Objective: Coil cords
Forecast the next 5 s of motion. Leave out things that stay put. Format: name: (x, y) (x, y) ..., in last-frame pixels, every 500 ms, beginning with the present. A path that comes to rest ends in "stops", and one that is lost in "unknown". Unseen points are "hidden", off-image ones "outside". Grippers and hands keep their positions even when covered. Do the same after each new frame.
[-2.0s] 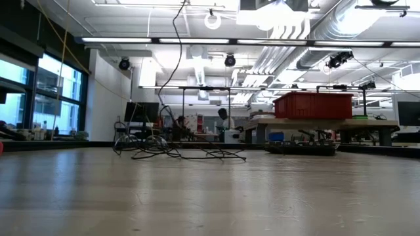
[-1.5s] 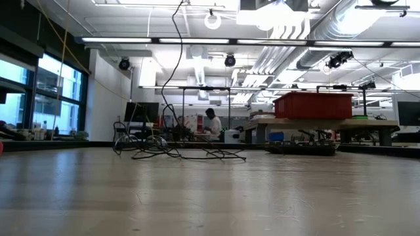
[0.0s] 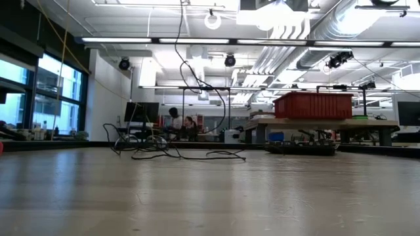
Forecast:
black cord: (182, 113) (184, 111) (185, 109) (185, 104) (185, 108) (171, 108) (165, 108) (170, 107) (172, 107) (173, 106) (178, 104)

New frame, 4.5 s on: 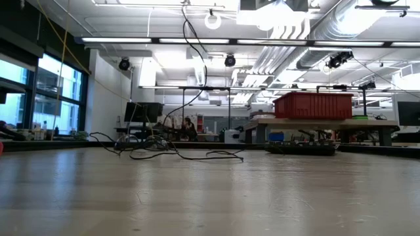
black cord: (173, 106) (178, 104) (181, 106) (176, 106) (172, 111) (172, 110) (172, 109) (173, 109) (171, 109) (163, 107) (161, 106)

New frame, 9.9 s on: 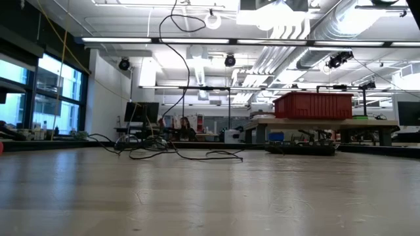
black cord: (163, 106) (158, 107) (151, 112) (145, 115) (143, 116) (142, 116) (140, 115) (146, 117) (156, 106) (156, 107) (150, 114)

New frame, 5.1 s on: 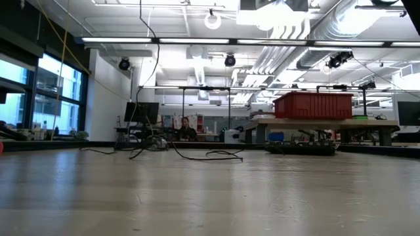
black cord: (148, 117) (152, 115) (154, 111) (147, 113) (140, 115) (137, 114) (136, 111) (143, 110) (143, 114) (155, 114) (165, 113)

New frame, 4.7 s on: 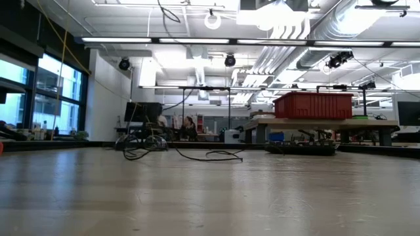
black cord: (164, 111) (165, 113) (167, 115) (167, 114) (167, 114) (167, 114) (167, 114) (155, 117) (147, 119) (140, 117) (140, 117)

